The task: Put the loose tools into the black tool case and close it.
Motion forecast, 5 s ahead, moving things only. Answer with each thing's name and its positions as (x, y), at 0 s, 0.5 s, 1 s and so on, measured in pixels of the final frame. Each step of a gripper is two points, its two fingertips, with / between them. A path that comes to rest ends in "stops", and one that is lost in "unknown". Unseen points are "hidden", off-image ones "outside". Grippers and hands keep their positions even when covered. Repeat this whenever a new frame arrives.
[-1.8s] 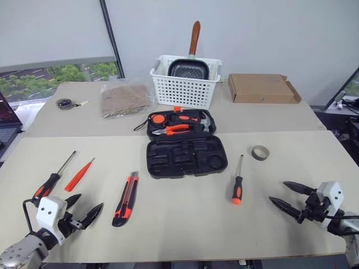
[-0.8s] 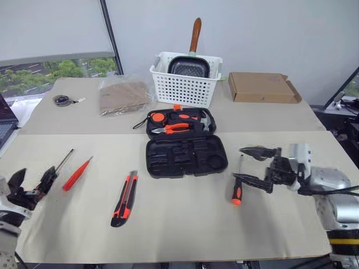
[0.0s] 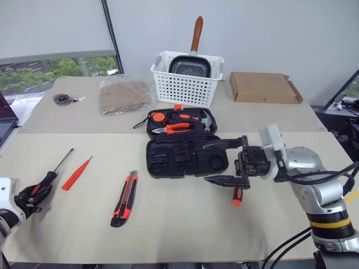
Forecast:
black and orange screwdriver: (50, 177) (50, 150) (102, 147) (154, 144) (175, 142) stops
left gripper: (39, 184)/(52, 186) (44, 157)/(56, 159) (95, 150)/(102, 153) (147, 143)/(149, 147) (167, 140)/(168, 145) (169, 122)/(169, 127) (176, 128)/(175, 132) (185, 139)/(184, 142) (180, 128)/(180, 131) (166, 135)/(168, 145) (164, 155)/(160, 181)
right gripper: (203, 147)/(204, 178) (202, 141)/(203, 173) (222, 138)/(215, 166) (241, 135)/(228, 158) (250, 133)/(234, 155) (248, 134)/(233, 155) (246, 136)/(232, 157) (246, 138)/(231, 160) (251, 145)/(235, 164) (253, 163)/(235, 176) (247, 181)/(231, 186)

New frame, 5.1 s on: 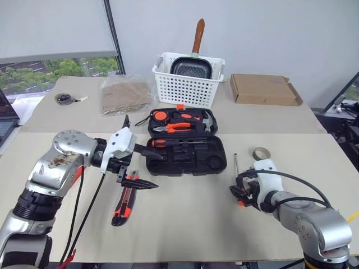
black and orange screwdriver: (239, 183) (247, 156) (210, 148) (189, 146) stops
left gripper: (164, 158)/(159, 186) (158, 150)/(159, 178) (136, 150)/(145, 174) (120, 150)/(136, 171) (118, 148)/(135, 170) (119, 146)/(135, 168) (119, 146)/(134, 167) (121, 146)/(137, 167) (149, 144)/(161, 170) (152, 144)/(163, 170) (84, 148)/(107, 159)
right gripper: (246, 184)/(230, 187) (251, 152)/(242, 153) (213, 145)/(209, 148) (189, 142)/(188, 147) (188, 136)/(188, 152) (181, 126)/(180, 136) (182, 139)/(181, 143) (201, 128)/(200, 133) (252, 140)/(243, 151) (253, 143)/(243, 156) (222, 139)/(220, 161)

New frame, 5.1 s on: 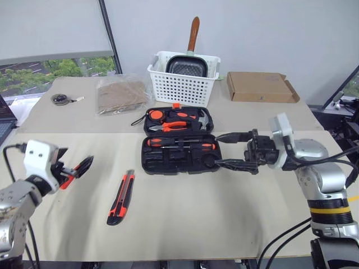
red voltage tester pen: (74, 175) (74, 172) (82, 163) (133, 136) (164, 151) stops
left gripper: (68, 149)/(93, 156) (65, 165)/(82, 169) (77, 166)/(84, 169) (128, 136)/(132, 142) (157, 147)/(158, 154) (159, 147)/(160, 154) (163, 140)/(163, 159) (168, 143)/(169, 150) (171, 149)/(171, 152) (168, 147)/(169, 151) (131, 143)/(144, 152)
right gripper: (215, 138)/(214, 162) (214, 137)/(213, 162) (214, 136)/(214, 162) (222, 132)/(220, 157) (238, 135)/(232, 158) (242, 134)/(235, 157) (241, 138)/(236, 161) (238, 140)/(233, 163) (237, 141)/(232, 164) (238, 141)/(233, 164) (233, 141)/(229, 164)

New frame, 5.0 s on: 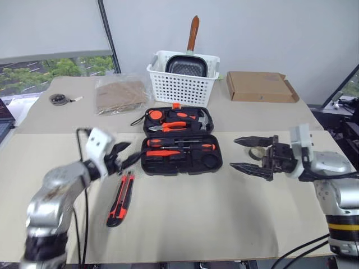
black and orange utility knife: (125, 200) (124, 198) (124, 190) (125, 178) (150, 158) (168, 157) (174, 161) (176, 163) stops
left gripper: (131, 143)/(144, 152) (110, 183)/(130, 190) (115, 191)/(135, 191) (120, 175)/(135, 179) (149, 152)/(156, 164) (168, 151)/(170, 164) (174, 155)/(176, 167) (183, 143)/(183, 165) (187, 147)/(187, 159) (190, 152)/(190, 156) (191, 152)/(191, 157)
right gripper: (233, 141)/(229, 164) (223, 143)/(223, 168) (217, 148)/(219, 173) (218, 150)/(220, 175) (224, 150)/(222, 175) (238, 153)/(232, 177) (243, 155)/(235, 177) (243, 154)/(236, 177) (242, 152)/(234, 175) (243, 151)/(235, 173) (247, 150)/(238, 171)

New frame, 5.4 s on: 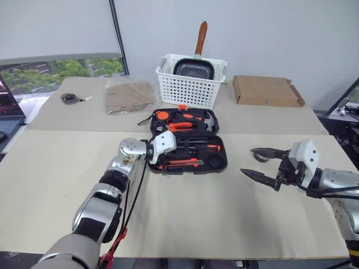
black and orange screwdriver: (174, 143) (174, 143) (174, 143) (174, 143) (174, 143) (174, 143) (174, 143) (174, 143) (173, 147) (172, 153) (171, 159)
black and orange screwdriver: (191, 147) (191, 147) (191, 147) (191, 147) (191, 147) (191, 147) (191, 147) (191, 147) (192, 151) (192, 157) (193, 164)
red voltage tester pen: (165, 152) (165, 152) (165, 152) (165, 152) (165, 152) (165, 152) (165, 152) (165, 152) (165, 157) (164, 164) (164, 172)
black and orange utility knife: (175, 164) (175, 164) (175, 164) (175, 164) (175, 164) (175, 164) (175, 164) (175, 164) (174, 169) (173, 177) (172, 185)
roll of black tape: (260, 153) (259, 152) (257, 151) (244, 148) (217, 157) (214, 160) (214, 161) (213, 161) (213, 166) (213, 173) (214, 180)
black tool case: (183, 141) (183, 141) (183, 141) (183, 141) (183, 141) (183, 141) (183, 141) (183, 141) (182, 145) (182, 151) (181, 158)
left gripper: (192, 153)/(192, 157) (184, 144)/(187, 157) (178, 144)/(183, 167) (174, 144)/(180, 172) (172, 136)/(179, 162) (168, 132)/(179, 156) (152, 130)/(165, 146) (137, 128)/(151, 137) (130, 128)/(145, 132) (128, 134)/(142, 136) (127, 139)/(140, 139)
right gripper: (250, 150)/(240, 169) (256, 150)/(248, 164) (255, 150)/(250, 157) (242, 149)/(239, 153) (217, 158)/(214, 163) (215, 158)/(212, 162) (220, 142)/(213, 147) (224, 127)/(214, 132) (224, 125)/(214, 127) (223, 130)/(215, 132) (222, 135)/(216, 137)

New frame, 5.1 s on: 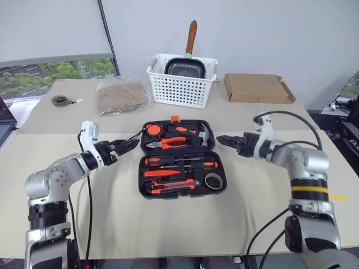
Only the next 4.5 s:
black and orange utility knife: (172, 187) (172, 187) (173, 188) (171, 186) (170, 184) (166, 180) (164, 178) (163, 177) hidden hidden
roll of black tape: (214, 182) (214, 182) (215, 183) (214, 182) (212, 180) (207, 178) (205, 176) (203, 175) hidden hidden
black tool case: (181, 159) (181, 160) (182, 160) (181, 157) (179, 154) (176, 152) (175, 156) (173, 160) (175, 161) (173, 145)
left gripper: (126, 140)/(139, 140) (133, 136)/(143, 137) (141, 134)/(146, 137) (140, 131)/(145, 134) (139, 128)/(142, 132) (134, 129)/(139, 136) (130, 139)/(137, 151) (126, 148)/(135, 165) (109, 124)/(125, 134) (154, 112)/(170, 127)
right gripper: (222, 136)/(216, 138) (219, 132)/(214, 134) (215, 131)/(211, 134) (216, 129)/(212, 132) (216, 127)/(212, 130) (218, 130)/(214, 135) (219, 141)/(216, 151) (221, 152)/(218, 166) (209, 181)/(206, 198) (200, 156)/(191, 167)

